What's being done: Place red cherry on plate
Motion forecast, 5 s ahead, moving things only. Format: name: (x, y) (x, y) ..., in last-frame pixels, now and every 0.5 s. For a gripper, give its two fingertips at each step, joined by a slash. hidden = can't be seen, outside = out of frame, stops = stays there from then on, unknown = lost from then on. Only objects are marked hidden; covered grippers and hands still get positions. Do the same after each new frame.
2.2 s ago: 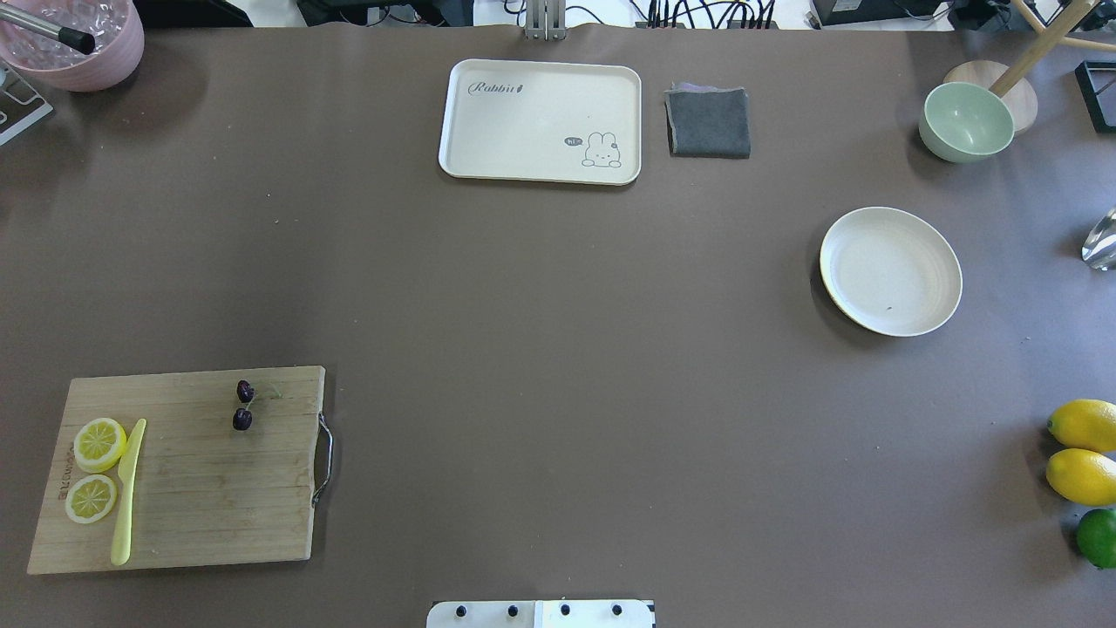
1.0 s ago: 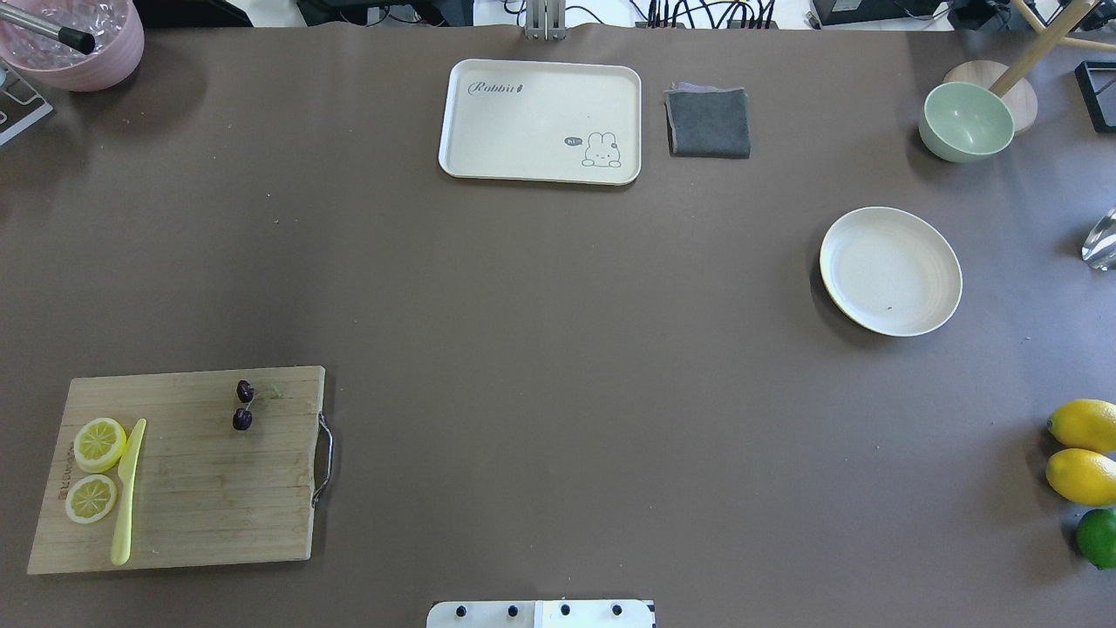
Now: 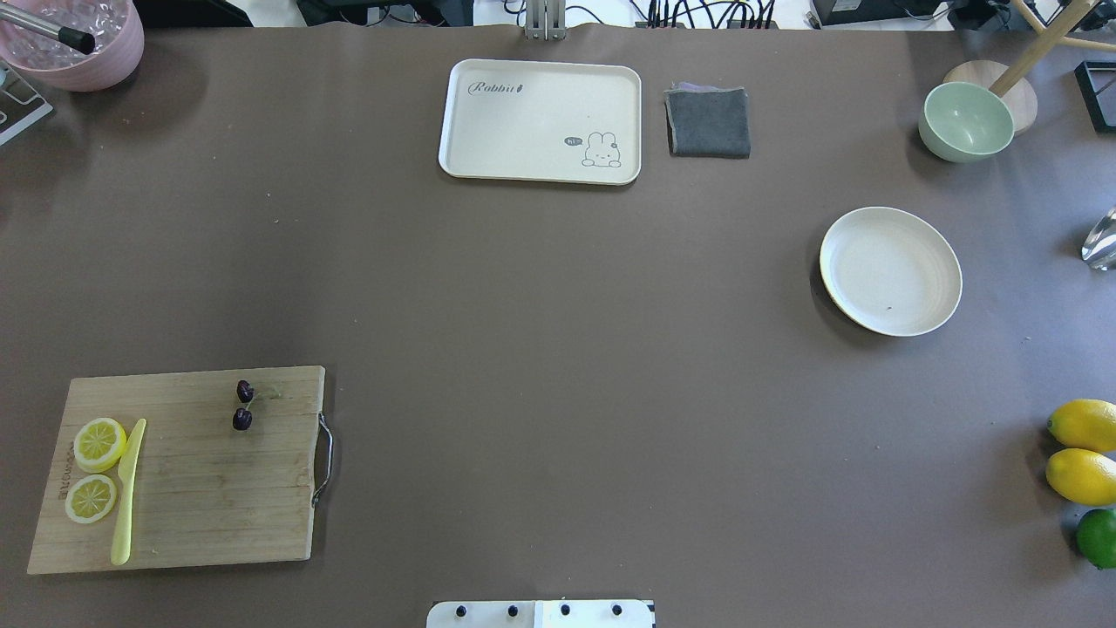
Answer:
round white plate: (891, 270) (891, 270) (891, 270) (891, 270) (891, 270) (891, 270) (891, 270) (879, 269) (839, 245) (726, 218) (600, 258)
robot's right gripper: outside outside (1113, 247)/outside (1032, 253)/(1094, 256) (963, 249)/(1023, 252) (929, 261)/(985, 264) (937, 271)/(969, 273) (940, 265)/(943, 265) (922, 236)/(925, 236) (794, 220)/(797, 221) (666, 258)/(669, 258)

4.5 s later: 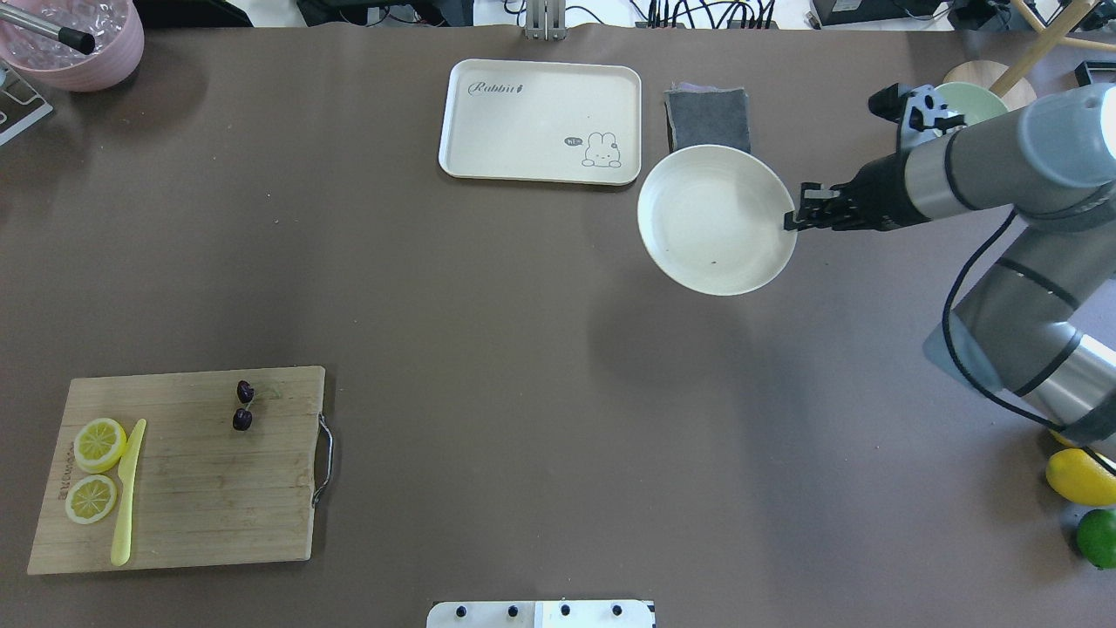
round white plate: (717, 220) (591, 261) (540, 297) (521, 319) (523, 326) stops
robot's left gripper: outside outside outside outside outside (14, 226)/(76, 220) (122, 275)/(188, 272) (183, 345)/(250, 345) (214, 394)/(271, 397) (225, 405)/(269, 408) (226, 407)/(265, 410)
robot's right gripper: (785, 222)/(787, 223) (658, 261)/(661, 262) (600, 306)/(603, 306) (590, 318)/(593, 319) (591, 325)/(596, 326) (586, 322)/(602, 324) (605, 280)/(660, 293) (687, 229)/(749, 244) (733, 206)/(795, 218) stops

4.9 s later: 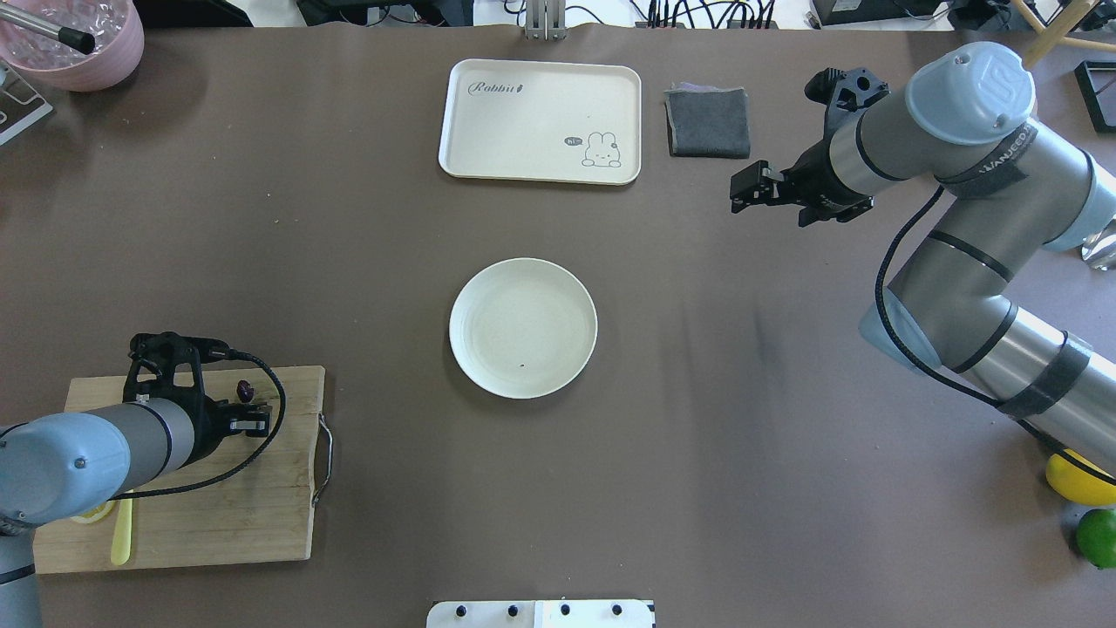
pair of dark red cherries: (244, 405) (243, 405) (279, 380) (336, 342) (414, 308) (514, 284) hidden hidden (514, 324) stops
robot's left gripper: (225, 407)/(266, 410) (235, 408)/(255, 410) (244, 406)/(251, 406) (291, 361)/(298, 362) (413, 311)/(421, 311) (505, 293)/(511, 293) (519, 314)/(526, 314) (496, 319)/(522, 319) (422, 260)/(489, 266) (280, 169)/(349, 182) (57, 102)/(135, 119)
robot's right gripper: (736, 207)/(797, 219) (733, 207)/(795, 219) (745, 196)/(807, 209) (870, 163)/(938, 168) (1044, 198)/(1114, 197) outside outside outside outside outside outside

